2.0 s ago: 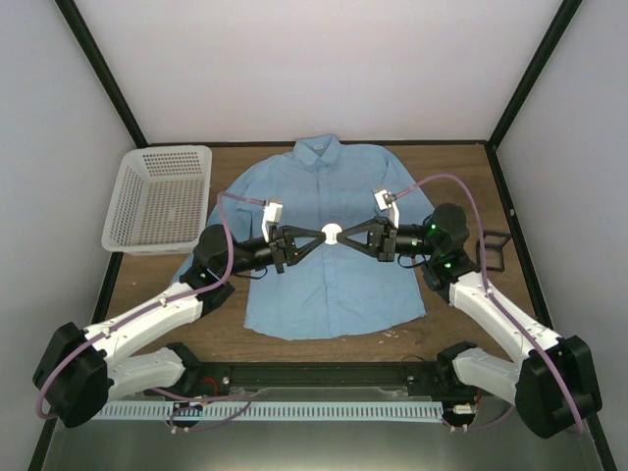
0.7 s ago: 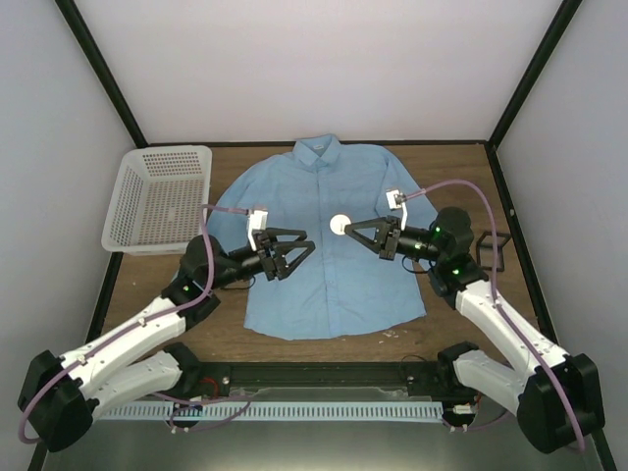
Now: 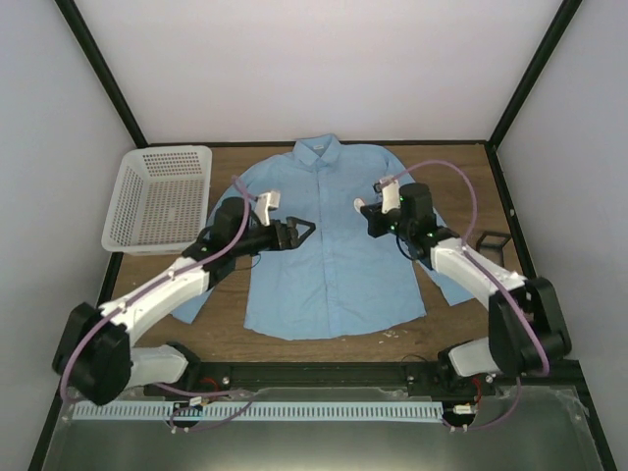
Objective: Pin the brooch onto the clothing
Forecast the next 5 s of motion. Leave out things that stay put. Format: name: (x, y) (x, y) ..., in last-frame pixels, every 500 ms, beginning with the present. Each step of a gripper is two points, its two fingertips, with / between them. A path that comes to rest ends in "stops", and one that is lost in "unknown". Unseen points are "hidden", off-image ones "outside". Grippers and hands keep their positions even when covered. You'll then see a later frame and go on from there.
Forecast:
round white brooch: (359, 205) (361, 187) (362, 169) (363, 170) (365, 171) (366, 173) (366, 183) (366, 187) hidden hidden hidden
robot's left gripper: (297, 229)/(316, 227) (316, 204)/(332, 204) (333, 171)/(348, 174) (336, 180)/(353, 182) (340, 185)/(352, 185) (350, 190)/(350, 190) (354, 186)/(354, 186) (354, 188)/(354, 188) stops
robot's right gripper: (364, 208)/(365, 208) (366, 180)/(368, 179) (367, 171)/(368, 170) (372, 172)/(373, 171) (372, 173)/(374, 171) (370, 175)/(372, 174) (369, 186)/(370, 185) (369, 189)/(370, 188) (366, 191)/(368, 190) (362, 190)/(363, 189) (357, 186)/(358, 184)

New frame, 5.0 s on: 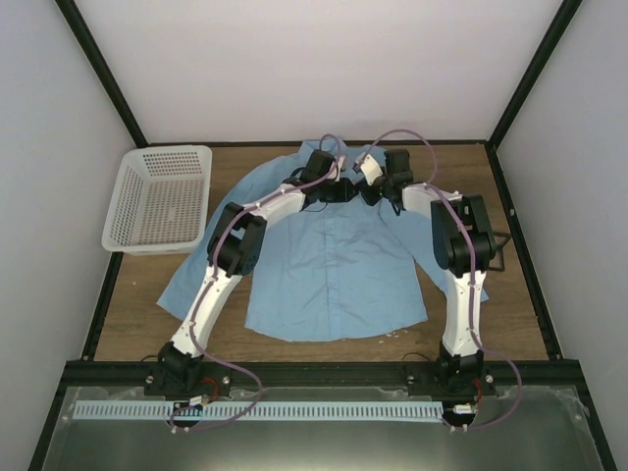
round white brooch: hidden (353, 184) (353, 184) (352, 184) (351, 184) (350, 183) (348, 181) (346, 178) (348, 175) stops
robot's left gripper: (352, 192)/(356, 192) (335, 174)/(346, 172) (341, 183)/(346, 181) (350, 200)/(353, 198) (344, 210)/(349, 208) (329, 168)/(335, 165) (335, 190)/(339, 188) (339, 198)/(342, 197) (322, 186)/(335, 183) (343, 191)/(347, 190) (338, 200)/(343, 198)

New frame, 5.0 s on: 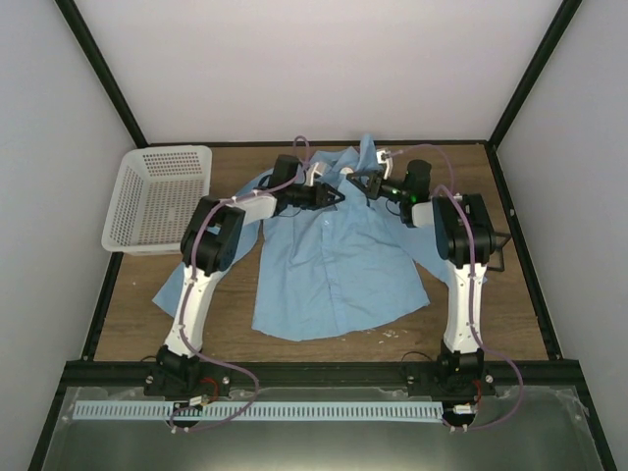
robot's left gripper: (337, 199)/(343, 197) (327, 165)/(336, 162) (334, 174)/(338, 171) (332, 181)/(337, 177) (332, 173)/(338, 169) (339, 173)/(342, 171) (340, 174)/(342, 172) (341, 176)/(341, 176) stops

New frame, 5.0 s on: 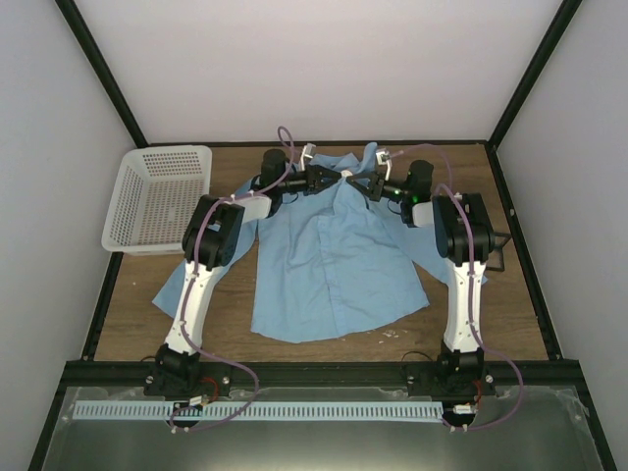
robot's left gripper: (338, 178)/(340, 175) (342, 179)/(343, 178) (341, 182)/(341, 182) (341, 182)/(341, 182) (341, 181)/(341, 181) (339, 183)/(339, 183) (339, 184)/(339, 184) (342, 188)/(342, 188) (342, 190)/(342, 190) (343, 189)/(343, 189) (335, 190)/(339, 190)

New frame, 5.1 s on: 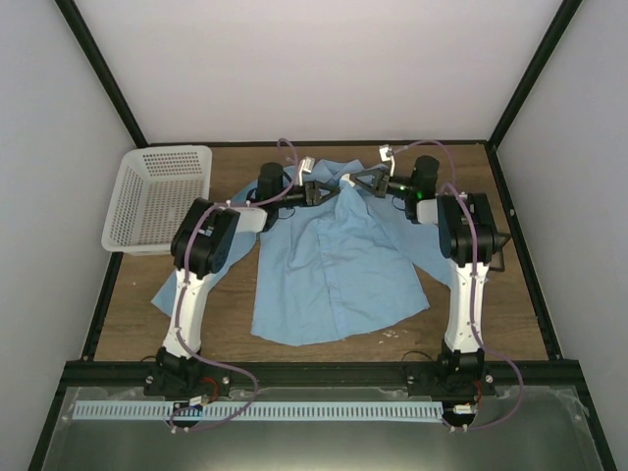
robot's left gripper: (335, 191)/(339, 190) (346, 199)/(348, 198) (333, 199)/(337, 196) (333, 176)/(337, 177) (337, 185)/(339, 185) stops
robot's right gripper: (351, 178)/(351, 178) (348, 178)/(348, 178) (347, 182)/(348, 181) (347, 182)/(348, 182) (347, 182)/(348, 182) (349, 182)/(350, 181) (349, 183)/(349, 182) (349, 183)/(349, 183) (348, 184)/(350, 184) (350, 184)/(354, 181) (344, 191)/(348, 188)

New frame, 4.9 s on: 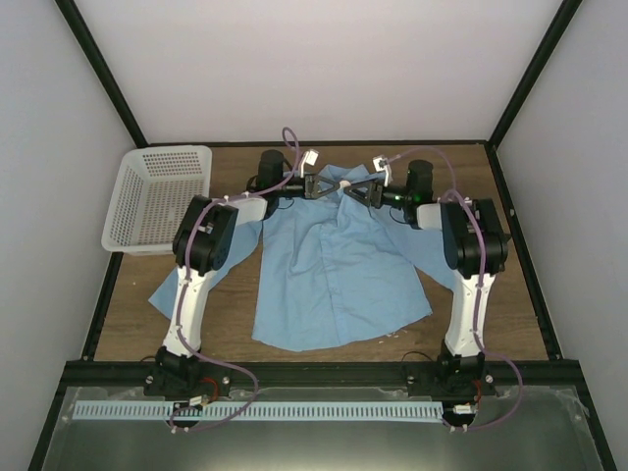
round white brooch: (344, 184) (344, 184) (344, 185) (344, 186) (344, 188) (344, 188) (344, 188) (346, 190) (346, 194) stops
robot's left gripper: (338, 185)/(338, 185) (338, 185)/(338, 185) (338, 186)/(338, 186) (337, 187)/(337, 187) (337, 188)/(337, 188) (338, 188)/(338, 188) (339, 189)/(339, 189) (341, 192)/(341, 192) (341, 194)/(341, 194) (335, 199)/(340, 203) (299, 191)/(314, 188)
robot's right gripper: (345, 191)/(349, 188) (341, 193)/(345, 190) (344, 192)/(346, 190) (344, 194)/(345, 194) (343, 193)/(343, 193) (344, 191)/(344, 192) (345, 193)/(345, 194) (348, 195)/(348, 197) (357, 191)/(359, 196) (361, 175)/(380, 183) (349, 170)/(371, 178)

